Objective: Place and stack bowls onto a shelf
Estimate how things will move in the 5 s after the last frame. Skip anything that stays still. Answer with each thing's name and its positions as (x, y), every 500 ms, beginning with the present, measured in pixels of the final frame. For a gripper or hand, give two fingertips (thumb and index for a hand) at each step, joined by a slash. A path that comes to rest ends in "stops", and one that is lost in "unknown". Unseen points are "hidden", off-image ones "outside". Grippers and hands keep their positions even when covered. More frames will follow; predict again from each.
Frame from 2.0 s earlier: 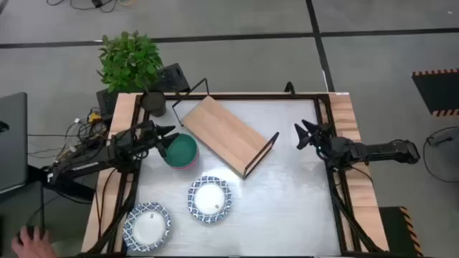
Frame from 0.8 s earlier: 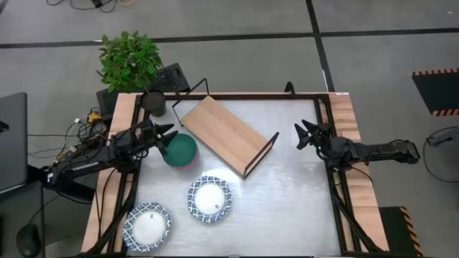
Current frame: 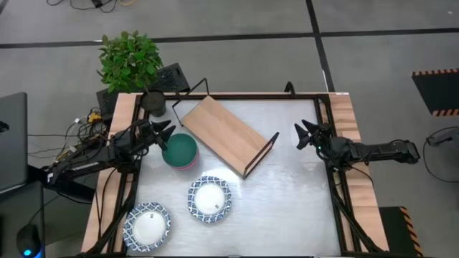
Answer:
robot's left gripper: (171, 122)/(175, 127) (171, 121)/(175, 125) (171, 121)/(175, 125) (166, 116)/(167, 122) (176, 120)/(181, 128) (186, 126)/(189, 135) (177, 120)/(181, 128) (155, 128)/(162, 135) (161, 131)/(168, 136) (164, 134)/(171, 140) (165, 135)/(172, 140)

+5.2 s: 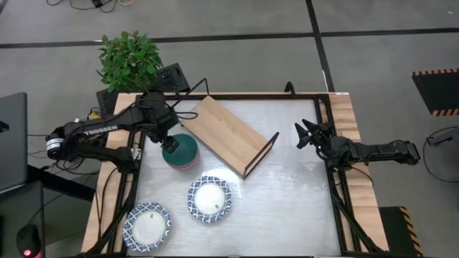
green bowl: (180, 150) (180, 150) (180, 150) (184, 143) (187, 136) (195, 122) (207, 119) (208, 118) (204, 120) (201, 123) (200, 123)
robot's left gripper: (164, 138)/(170, 144) (166, 138)/(172, 144) (168, 140)/(169, 141) (169, 142)/(169, 142) (174, 131)/(174, 131) (183, 112)/(183, 112) (198, 110)/(198, 110) (196, 109)/(196, 109) (198, 109)/(198, 109) (199, 106)/(199, 106) (203, 107)/(203, 107)

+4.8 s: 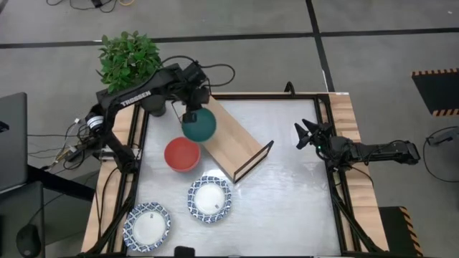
green bowl: (199, 125) (202, 119) (200, 119) (199, 118) (199, 116) (197, 114) (197, 111) stops
human hand: outside (173, 257)/(176, 254) (172, 257)/(176, 252) (171, 255)/(176, 250) (171, 253)/(176, 246) (171, 252)/(176, 244) (171, 250)/(184, 236) outside outside outside outside
robot's left gripper: (201, 108)/(201, 108) (208, 103)/(208, 103) (206, 105)/(206, 105) (206, 102)/(206, 102) (206, 101)/(206, 101) (204, 100)/(204, 100) (206, 94)/(203, 100) (207, 91)/(205, 99) (201, 117)/(197, 126) (182, 135)/(184, 143) (167, 130)/(172, 136)
robot's right gripper: (296, 124)/(304, 120) (296, 124)/(304, 120) (296, 124)/(304, 120) (296, 124)/(304, 120) (296, 124)/(304, 120) (294, 126)/(302, 121) (293, 127)/(301, 123) (297, 117)/(306, 111) (304, 108)/(313, 101) (299, 114)/(307, 107) (300, 112)/(308, 107)

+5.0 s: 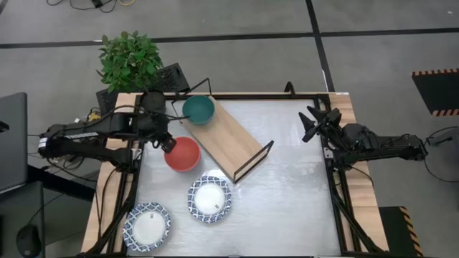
red bowl: (181, 154) (181, 154) (181, 154) (181, 155) (179, 157) (180, 158) (184, 149) (195, 118) (199, 101) stops
robot's left gripper: (167, 130)/(172, 136) (166, 133)/(172, 139) (166, 137)/(172, 143) (163, 144)/(168, 149) (166, 146)/(170, 149) (169, 147)/(169, 147) (176, 135)/(176, 135) (184, 110)/(184, 110) (185, 93)/(185, 93) stops

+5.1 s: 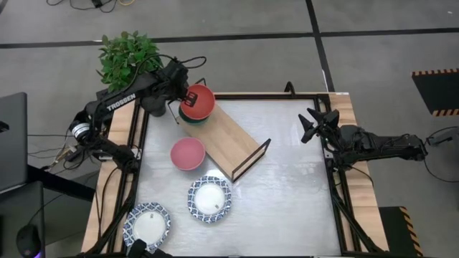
robot's left gripper: (184, 93)/(184, 93) (183, 94)/(183, 95) (182, 93)/(186, 96) (184, 90)/(184, 91) (182, 97)/(182, 97) (188, 95)/(188, 95) (197, 88)/(197, 88) (194, 92)/(194, 92) (192, 111)/(192, 111) (183, 132)/(184, 134) (178, 135)/(182, 142)

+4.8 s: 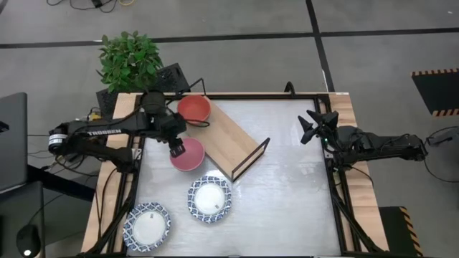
pink bowl: (187, 154) (187, 154) (186, 153) (188, 155) (191, 151) (189, 150) (197, 136) (195, 123) (194, 109) stops
robot's left gripper: (178, 134)/(181, 141) (176, 138)/(180, 145) (178, 141)/(178, 143) (180, 142)/(180, 142) (183, 139)/(183, 139) (180, 138)/(180, 138) (188, 124)/(188, 124) (180, 97)/(180, 97) (179, 97)/(179, 97) (177, 97)/(178, 97) (179, 95)/(185, 98)

